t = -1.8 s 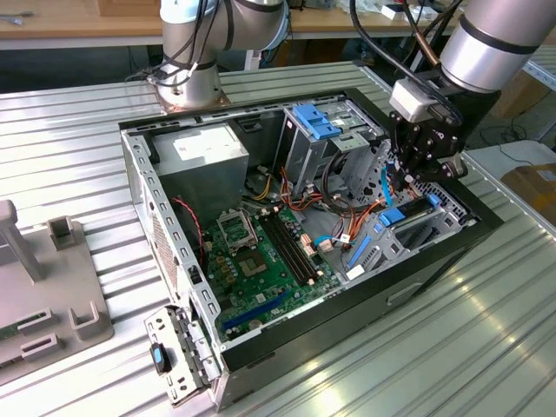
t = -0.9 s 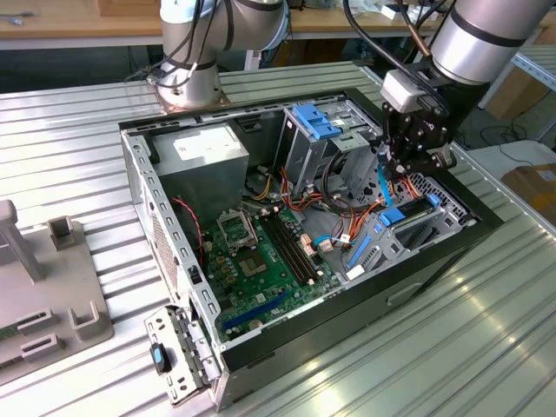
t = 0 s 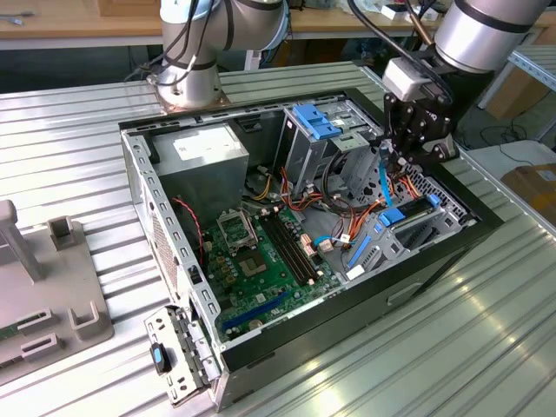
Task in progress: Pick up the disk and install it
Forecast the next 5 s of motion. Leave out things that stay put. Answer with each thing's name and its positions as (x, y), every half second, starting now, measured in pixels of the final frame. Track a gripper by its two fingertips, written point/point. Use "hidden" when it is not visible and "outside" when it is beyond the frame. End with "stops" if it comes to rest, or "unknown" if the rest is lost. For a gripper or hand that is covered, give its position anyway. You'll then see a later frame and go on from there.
blue SATA cable: (383, 179) (383, 176) (382, 174) (381, 172) (383, 171) (393, 176) stops
black Robotiq gripper: (387, 168)/(392, 173) (387, 160)/(392, 165) (385, 150)/(390, 155) (383, 141)/(387, 145) (381, 137)/(385, 141) (381, 137)/(384, 141) (384, 138)/(387, 142) (388, 139)/(392, 143) (392, 142)/(396, 145) (397, 144)/(400, 147) (401, 146)/(404, 149)

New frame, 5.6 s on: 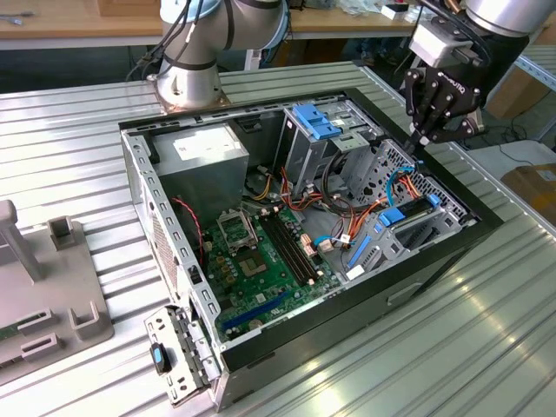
black Robotiq gripper: (406, 149)/(409, 152) (404, 145)/(414, 155) (402, 141)/(419, 159) (402, 141)/(422, 162) (403, 144)/(422, 165) (404, 147)/(423, 169) (405, 151)/(424, 172) (406, 153)/(425, 175) (408, 155)/(427, 177) stops

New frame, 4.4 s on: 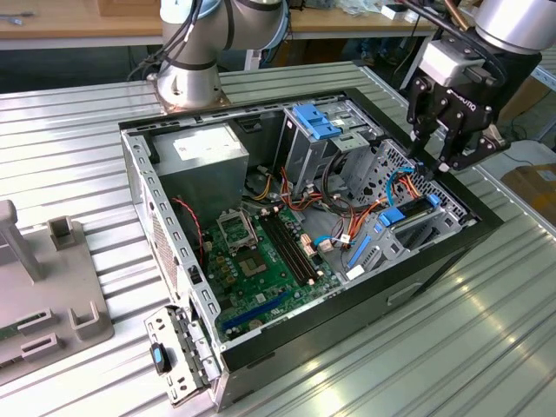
black Robotiq gripper: (409, 157)/(428, 179) (408, 158)/(428, 180) (408, 160)/(427, 180) (413, 165)/(423, 177) (414, 167)/(421, 175) stops

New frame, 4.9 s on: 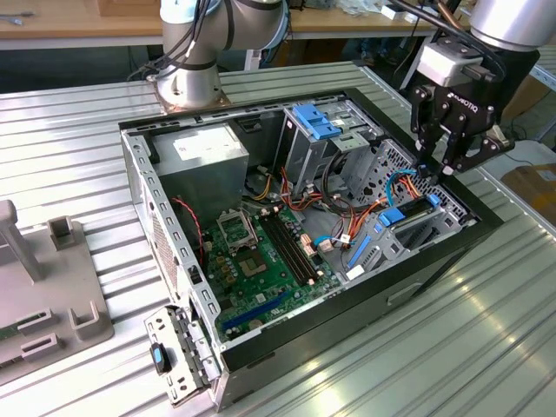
black Robotiq gripper: (417, 168)/(433, 184) (420, 172)/(429, 183) (421, 176)/(426, 183) (421, 178)/(425, 184) (421, 178)/(425, 184) (421, 177)/(426, 184) (419, 173)/(428, 183) (418, 172)/(428, 184) (417, 173)/(428, 185) stops

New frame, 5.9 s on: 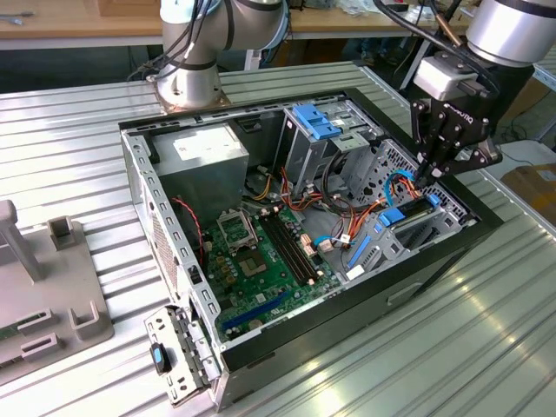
black Robotiq gripper: (416, 181)/(420, 188) (413, 185)/(417, 192) (410, 189)/(414, 195) (409, 192)/(413, 198) (408, 194)/(413, 200) stops

